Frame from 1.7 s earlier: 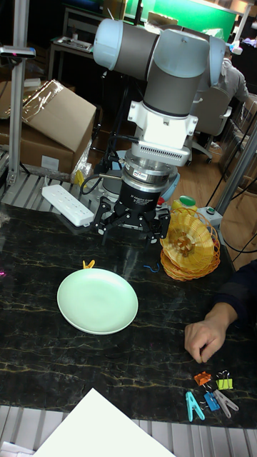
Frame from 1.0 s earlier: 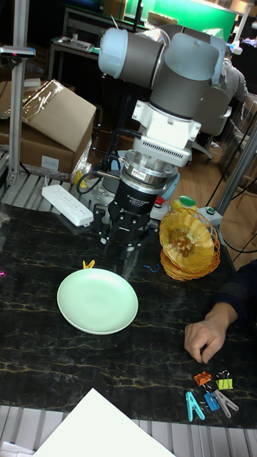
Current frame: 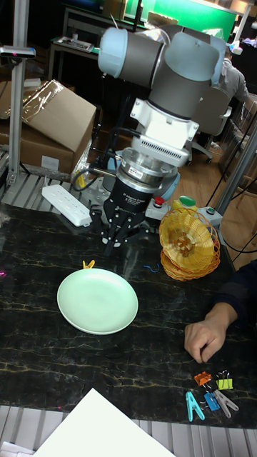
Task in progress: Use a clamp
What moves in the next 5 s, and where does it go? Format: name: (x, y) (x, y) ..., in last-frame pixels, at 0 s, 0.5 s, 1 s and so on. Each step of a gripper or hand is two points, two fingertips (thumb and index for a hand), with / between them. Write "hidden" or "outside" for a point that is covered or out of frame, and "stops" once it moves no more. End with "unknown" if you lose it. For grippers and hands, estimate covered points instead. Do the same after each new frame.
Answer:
robot gripper: (105, 255)/(109, 256) (105, 250)/(109, 251) (106, 245)/(110, 247) (109, 233)/(113, 235) (115, 215)/(120, 216) (119, 205)/(124, 206) (121, 206)/(126, 207) (121, 211)/(126, 213) (115, 226)/(119, 227) (105, 222)/(110, 223) (95, 229)/(106, 227)

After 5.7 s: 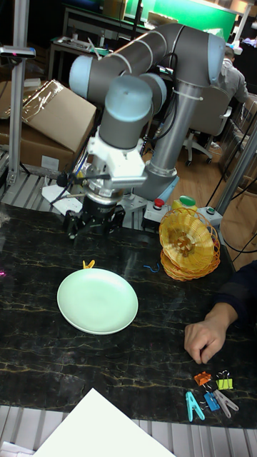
yellow clothespin: (88, 267) (88, 267) (88, 267) (88, 267) (88, 267) (88, 267) (89, 267) (92, 265) (101, 261) (108, 269) (114, 280)
pale green plate: (98, 301) (98, 301) (98, 301) (98, 301) (98, 301) (98, 301) (98, 301) (98, 302) (98, 302) (126, 313) (161, 327)
robot gripper: (75, 247)/(104, 240) (76, 257)/(104, 252) (76, 265)/(104, 260) (77, 270)/(100, 266) (77, 270)/(99, 266) (78, 269)/(98, 265) (84, 268)/(94, 266) (90, 264)/(95, 263) (101, 260)/(105, 260) (108, 268)/(112, 268) (114, 279)/(118, 279)
human hand: (204, 363)/(199, 363) (204, 363)/(199, 363) (204, 363)/(199, 363) (204, 363)/(199, 363) (204, 363)/(199, 363) (204, 363)/(199, 363) (204, 363)/(199, 363) (204, 363)/(199, 363) (181, 330)/(166, 327) (181, 319)/(168, 314) (189, 317)/(181, 310)

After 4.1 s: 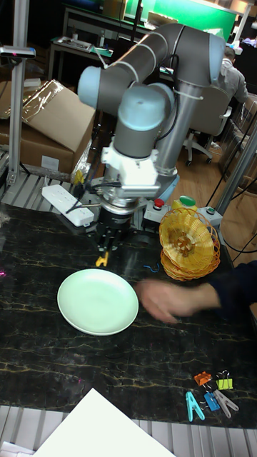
yellow clothespin: (103, 260) (109, 271) (116, 282) (126, 286) (140, 284) (154, 283) (163, 285) (168, 286) (163, 291) (167, 303) (172, 314)
pale green plate: (98, 302) (133, 316) (168, 330) (185, 333) (191, 330) (197, 327) (197, 327) (198, 325) (200, 316) stops
robot gripper: (103, 259)/(107, 259) (109, 270)/(113, 270) (115, 281)/(120, 281) (126, 285)/(131, 285) (140, 284)/(145, 284) (154, 283)/(159, 282) (162, 284)/(167, 283) (166, 285)/(171, 285) (161, 290)/(166, 290) (166, 301)/(171, 301) (170, 313)/(175, 312)
human hand: (175, 322)/(157, 318) (183, 319)/(170, 313) (191, 316)/(184, 309) (188, 309)/(182, 303) (178, 299)/(172, 295) (168, 290)/(161, 287) (205, 303)/(199, 298) (226, 308)/(221, 302) (222, 295)/(214, 295) (223, 296)/(218, 297) (225, 297)/(221, 299)

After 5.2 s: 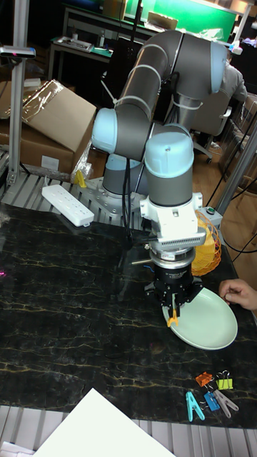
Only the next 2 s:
yellow clothespin: (173, 319) (170, 316) (167, 313) (164, 311) (164, 311)
robot gripper: (172, 317)/(177, 316) (166, 315)/(176, 313) (160, 313)/(175, 309) (153, 310)/(171, 304) (141, 300)/(151, 297)

